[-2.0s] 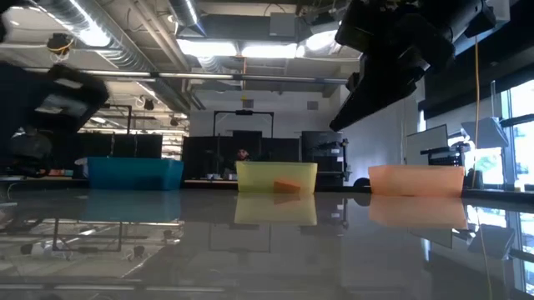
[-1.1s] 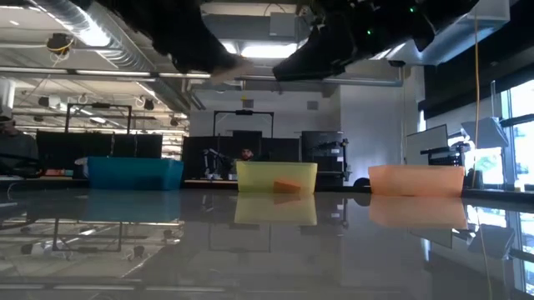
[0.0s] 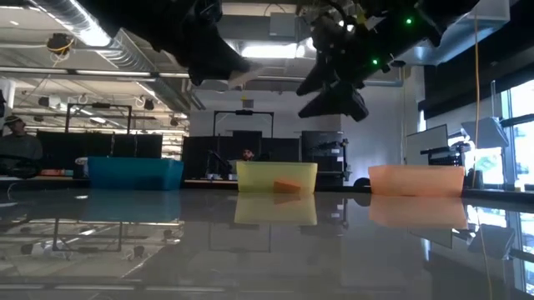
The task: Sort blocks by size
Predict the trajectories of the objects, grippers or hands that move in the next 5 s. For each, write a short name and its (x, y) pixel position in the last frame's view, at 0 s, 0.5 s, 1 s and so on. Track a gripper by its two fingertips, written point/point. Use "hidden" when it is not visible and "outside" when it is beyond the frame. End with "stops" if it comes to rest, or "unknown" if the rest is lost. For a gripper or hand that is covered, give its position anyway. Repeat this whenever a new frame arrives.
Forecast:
tan wooden block: (244, 74) (241, 63) (251, 78) (269, 78) (274, 79) (272, 83) (271, 87) (292, 70) (348, 98) (374, 129) (390, 159)
robot's left gripper: (246, 78)/(247, 71) (244, 69)/(241, 59) (254, 85)/(252, 73) (273, 79)/(273, 66) (276, 85)/(276, 72) (274, 90)/(273, 78) (272, 91)/(272, 72) (222, 90)/(222, 77) (194, 109)/(195, 99) stops
robot's right gripper: (300, 115)/(297, 95) (286, 90)/(270, 70) (267, 92)/(254, 63) (267, 98)/(252, 67) (264, 98)/(253, 76) (258, 101)/(251, 88) (258, 104)/(252, 92) (274, 75)/(274, 66) (347, 101)/(350, 96) (386, 141)/(392, 138) (398, 166)/(405, 163)

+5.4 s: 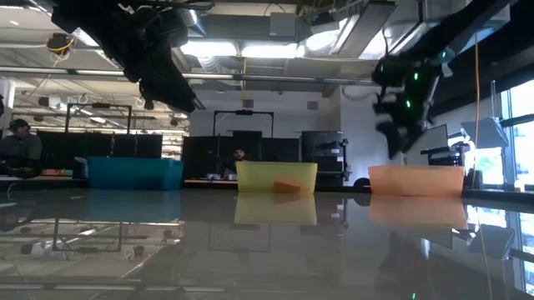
teal block: hidden hidden hidden hidden hidden hidden hidden hidden (79, 31) hidden (264, 2)
robot's left gripper: (193, 110)/(193, 101) (225, 78)/(220, 63) (144, 70)/(107, 39) outside outside outside outside outside (128, 55)/(124, 37) outside outside
robot's right gripper: (388, 157)/(400, 152) (334, 83)/(338, 89) (334, 84)/(333, 91) (338, 96)/(338, 104) (338, 100)/(338, 107) (339, 101)/(338, 107) (339, 102)/(338, 107) (338, 101)/(337, 106) (312, 77)/(313, 73) (303, 17)/(303, 19) (318, 55)/(318, 48)

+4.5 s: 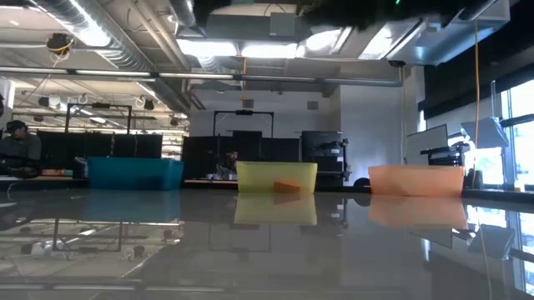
teal block: hidden (264, 2) (311, 71) (348, 90) (372, 111) (384, 120) (378, 107) (367, 92) (362, 82) (377, 70) (393, 57)
robot's left gripper: outside outside (317, 73)/(321, 69) (355, 93)/(359, 90) (383, 108)/(388, 105) (382, 119)/(389, 117) (385, 102)/(391, 100) (362, 90)/(367, 91) (364, 78)/(367, 84) (378, 64)/(381, 71) (393, 51)/(395, 59)
robot's right gripper: (303, 17)/(303, 19) (318, 55)/(318, 48) (353, 74)/(363, 63) (364, 54)/(377, 52) (367, 57)/(380, 54) (368, 56)/(381, 54) (374, 56)/(389, 55) (385, 45)/(398, 52) (383, 44)/(397, 57) (379, 52)/(394, 63) (374, 58)/(390, 68)

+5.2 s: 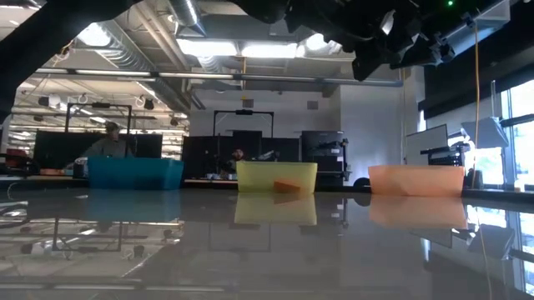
teal block: (399, 52) (399, 50) (398, 56) (400, 58) (404, 88) (412, 137) (416, 154) (420, 171) (424, 188) stops
robot's left gripper: (397, 44)/(400, 54) (397, 42)/(400, 52) (393, 42)/(397, 57) (331, 53)/(333, 62) (268, 57)/(269, 57) (263, 71)/(262, 69) (245, 79)/(244, 77) (227, 89)/(227, 87) stops
robot's right gripper: (373, 59)/(389, 68) (376, 60)/(382, 64) (380, 65)/(386, 68) (382, 62)/(388, 65) (389, 94)/(395, 94) (402, 143)/(409, 143) (400, 157)/(408, 156) (400, 155)/(414, 153) (423, 132)/(430, 131) (472, 126)/(468, 129) (522, 158)/(519, 158)

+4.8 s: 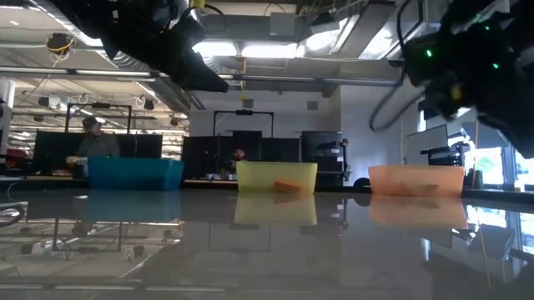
small green cube: hidden hidden hidden (507, 196) (446, 193) (446, 193) (444, 190) (400, 174) (308, 127) (265, 80) (256, 58)
robot's left gripper: (227, 91)/(227, 89) (228, 89)/(228, 87) (228, 89)/(228, 87) (228, 88)/(229, 86) (228, 89)/(229, 87) (228, 88)/(229, 87) (228, 88)/(229, 86) (228, 88)/(229, 87) (230, 87)/(229, 85) (242, 58)/(239, 69) (258, 41)/(254, 57)
robot's right gripper: outside/(532, 155) outside outside (508, 184)/(508, 183) (453, 172)/(452, 172) (452, 178)/(440, 172) (457, 198)/(441, 192) (422, 182)/(413, 178) (288, 129)/(289, 131) (256, 67)/(256, 77) (250, 48)/(249, 58)

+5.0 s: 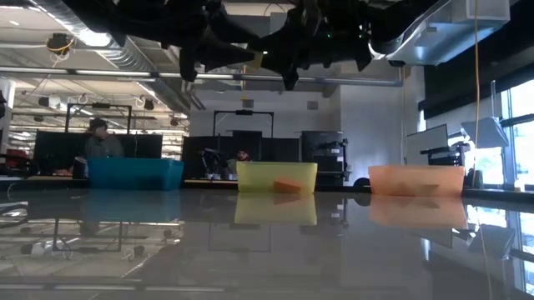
small green cube: (256, 58) (254, 52) (252, 45) (231, 77) (181, 122) hidden hidden hidden hidden hidden hidden
robot's left gripper: (258, 41)/(254, 57) (260, 44)/(257, 59) (259, 48)/(257, 57) (237, 77)/(237, 83) (185, 121)/(189, 125) (162, 146)/(170, 150) (179, 127)/(189, 131) (207, 125)/(213, 126) (210, 132)/(215, 134) stops
robot's right gripper: (250, 48)/(249, 58) (246, 40)/(245, 51) (246, 40)/(245, 60) (284, 51)/(283, 72) (285, 70)/(289, 86) (285, 70)/(288, 85) (308, 75)/(312, 87) (399, 116)/(398, 118) (485, 134)/(474, 134) outside/(529, 159) outside

